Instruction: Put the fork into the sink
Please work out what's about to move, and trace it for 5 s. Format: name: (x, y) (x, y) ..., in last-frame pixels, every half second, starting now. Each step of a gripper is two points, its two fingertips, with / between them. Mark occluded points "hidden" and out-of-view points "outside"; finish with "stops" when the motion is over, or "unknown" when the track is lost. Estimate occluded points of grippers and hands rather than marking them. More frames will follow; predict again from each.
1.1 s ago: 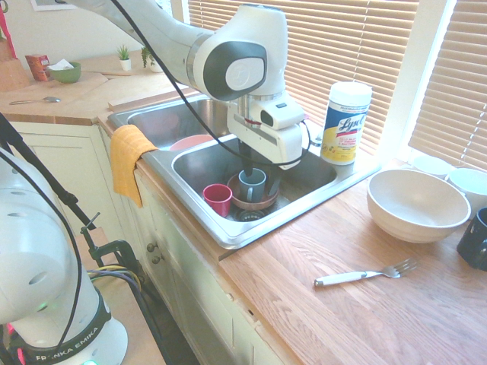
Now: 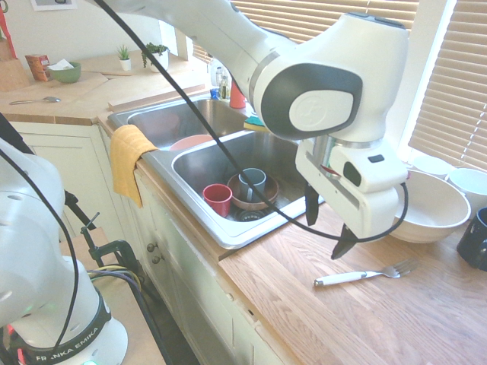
white-handled fork: (366, 274) (366, 274) (366, 274) (366, 274) (366, 273) (358, 249) (335, 175) (306, 158) (283, 170) (274, 191) (273, 199)
gripper: (337, 252)/(312, 222) (360, 293)/(334, 257) (361, 292)/(337, 256) (353, 285)/(336, 259) (349, 284)/(340, 270) (348, 278)/(347, 276) (345, 188)/(344, 187) (291, 150)/(290, 149) (276, 173)/(276, 173) (270, 193)/(269, 192) (269, 199)/(268, 199)

